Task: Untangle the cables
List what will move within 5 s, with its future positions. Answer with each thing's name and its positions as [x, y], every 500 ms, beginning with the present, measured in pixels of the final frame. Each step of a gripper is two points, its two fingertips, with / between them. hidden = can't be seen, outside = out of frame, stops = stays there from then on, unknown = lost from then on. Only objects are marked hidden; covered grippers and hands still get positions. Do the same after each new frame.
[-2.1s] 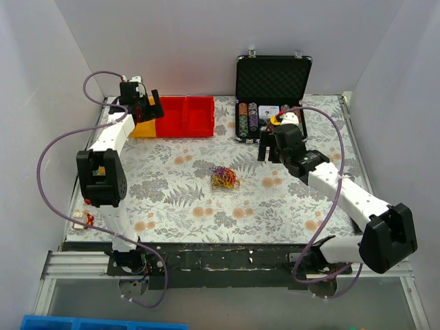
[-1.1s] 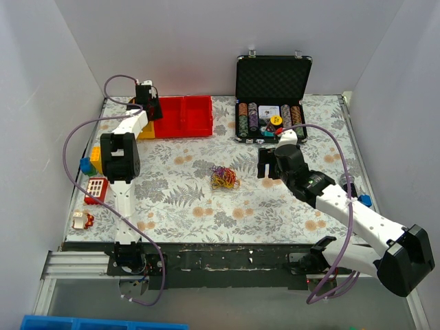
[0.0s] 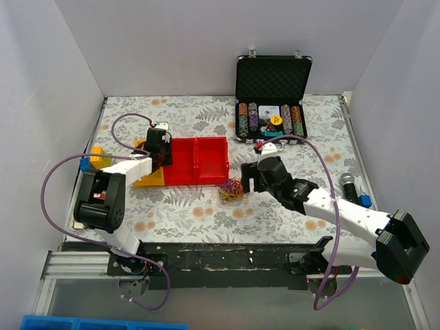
red and yellow bin tray: [181, 162] [186, 161] [193, 161] [208, 167] stops
thin black cable: [230, 189] [229, 193] [227, 198] [227, 203] [229, 204] [226, 206] stops
thin purple cable: [228, 186] [228, 191] [227, 197] [227, 200] [228, 201] [226, 203] [225, 205] stops
thin yellow cable: [230, 193] [229, 197] [227, 201] [227, 205] [229, 207] [226, 209] stops
thin red cable: [234, 190] [232, 195] [230, 200] [229, 204] [231, 206] [228, 208] stops
robot's left gripper: [163, 160]/[169, 160] [165, 162]/[171, 161] [174, 161]/[180, 161] [189, 171]/[202, 172] [180, 177]/[202, 181] [190, 172]/[212, 177] [208, 193]/[220, 198] [218, 195]/[225, 198] [224, 193]/[225, 193] [219, 191]/[220, 191] [215, 193]/[216, 193]
robot's right gripper: [242, 180]/[262, 175] [232, 190]/[251, 184] [228, 210]/[241, 205] [223, 206]/[238, 200] [230, 205]/[246, 199] [225, 210]/[230, 208] [229, 215]/[231, 214] [230, 219]/[233, 217] [231, 219]/[233, 218] [235, 210]/[239, 208] [233, 212]/[239, 209]

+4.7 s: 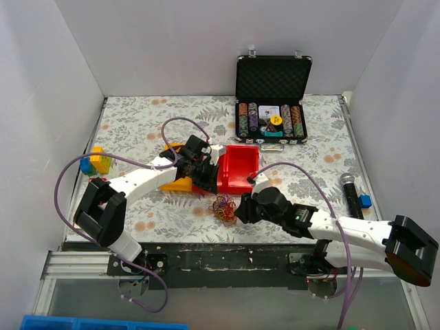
thin black cable: [223, 207] [223, 207] [222, 207] [222, 206] [220, 190] [215, 158] [219, 201] [220, 217] stops
thin purple cable: [223, 206] [223, 206] [222, 206] [222, 206] [233, 204] [244, 204] [245, 207] stops
thin yellow cable: [224, 211] [224, 212] [224, 212] [225, 211] [234, 209] [243, 209] [243, 213] stops
thin red cable: [225, 209] [225, 210] [225, 210] [226, 210] [237, 209] [247, 209] stops
robot's left gripper: [216, 193]/[217, 193] [214, 193]/[215, 193] [213, 195]/[214, 195] [212, 195]/[213, 195] [201, 172]/[202, 172] [192, 121]/[193, 122] [136, 65]/[140, 64] [177, 115]/[197, 123] [200, 189]/[214, 205] [204, 194]/[215, 205] [208, 200]/[217, 208]
robot's right gripper: [234, 212]/[241, 209] [230, 211]/[237, 208] [228, 207]/[235, 204] [232, 208]/[232, 208] [256, 215]/[256, 215] [266, 225]/[266, 225] [266, 228]/[266, 228] stops

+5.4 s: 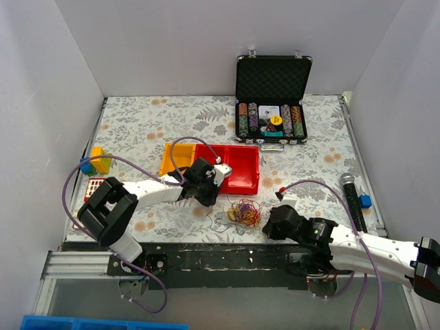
thin black cable: [220, 217] [219, 197] [218, 169] [196, 128] [188, 134] [180, 155] [179, 157] [181, 157] [180, 163] stops
robot's left gripper: [213, 203]/[215, 204] [215, 200]/[215, 201] [208, 144]/[210, 145] [173, 82]/[175, 82] [173, 109]/[175, 109] [163, 127]/[164, 127] [160, 128]/[161, 128] [166, 124]/[167, 124] [164, 154]/[165, 154] [178, 153]/[184, 156] [186, 152]/[204, 170]

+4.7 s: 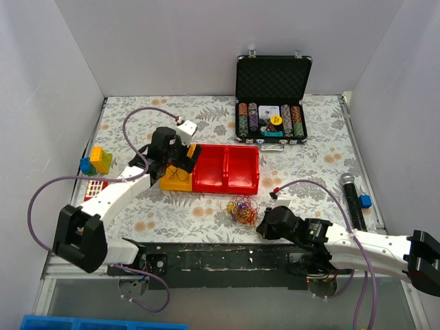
thin purple cable: [242, 207] [242, 207] [242, 207] [243, 207] [242, 206] [241, 202] [236, 201] [226, 205] [223, 202] [217, 183] [198, 116]
thin yellow cable: [241, 212] [241, 212] [243, 213] [243, 214] [242, 214] [240, 210] [235, 209] [222, 212] [220, 212] [223, 211] [228, 213]
thin red cable: [245, 210] [245, 210] [245, 210] [246, 211] [245, 212] [247, 210] [245, 210] [235, 213] [233, 215] [235, 215] [239, 217]
robot's left gripper: [174, 149]/[195, 161] [220, 181]/[228, 205] [227, 202]/[231, 220] [235, 208]/[238, 218] [236, 211]/[237, 212] [245, 182]/[245, 184] [234, 195]/[235, 196] [228, 198]/[229, 199] [225, 199]/[225, 200] [220, 166]/[221, 167] [183, 71]/[185, 72]
robot's right gripper: [258, 229]/[258, 229] [257, 229]/[257, 229] [257, 229]/[257, 229] [257, 229]/[257, 229] [257, 229]/[257, 229] [257, 230]/[257, 230] [249, 214]/[259, 212] [223, 224]/[237, 213] [228, 219]/[231, 217] [235, 224]/[235, 224] [241, 228]/[241, 228]

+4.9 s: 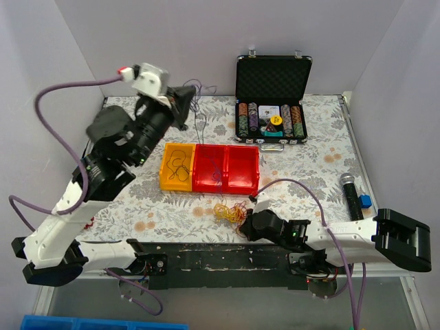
thin purple cable: [205, 127] [153, 43] [218, 151] [212, 160] [213, 164] [213, 166] [213, 165] [225, 160] [225, 160] [233, 186] [214, 161]
robot's left gripper: [194, 87]/[195, 87] [132, 12]/[135, 13] [213, 106]/[215, 108] [217, 126]/[219, 129] [218, 131]/[220, 133] [219, 133]/[220, 136] [219, 134]/[220, 137] [202, 128]/[204, 130] [182, 116]/[185, 117] [140, 109]/[168, 121] [191, 157]/[209, 184]
robot's right gripper: [241, 228]/[241, 228] [241, 229]/[241, 229] [231, 212]/[240, 207] [226, 203]/[243, 192] [222, 182]/[241, 166] [215, 178]/[235, 160] [222, 166]/[222, 166] [271, 153]/[271, 153] [272, 154]/[272, 154] [256, 154]/[256, 154] [223, 136]/[223, 136]

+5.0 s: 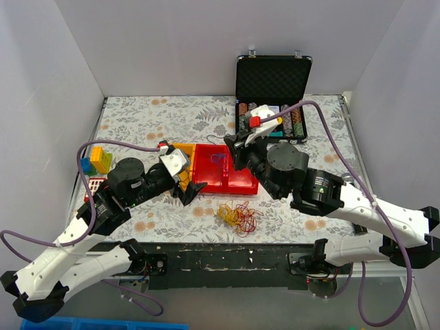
thin purple cable: [216, 159] [192, 183] [190, 196] [189, 187] [180, 175] [179, 176] [179, 173] [179, 168] stops
robot's left gripper: [190, 157]/[208, 183] [190, 139]/[210, 168] [197, 144]/[210, 166] [203, 149]/[204, 151] [187, 128]/[188, 130] [188, 127]/[190, 129] [184, 122]/[185, 124] [151, 74]/[153, 74] [178, 116]/[180, 117] [178, 125]/[179, 126] [171, 138]/[188, 144]
robot's right gripper: [225, 137]/[225, 137] [202, 143]/[202, 143] [192, 148]/[192, 148] [197, 156]/[206, 148] [209, 186]/[226, 170] [189, 198]/[203, 181] [191, 192]/[191, 192] [208, 216]/[208, 216] [201, 207]/[201, 207] [192, 191]/[192, 191] [195, 151]/[195, 151]

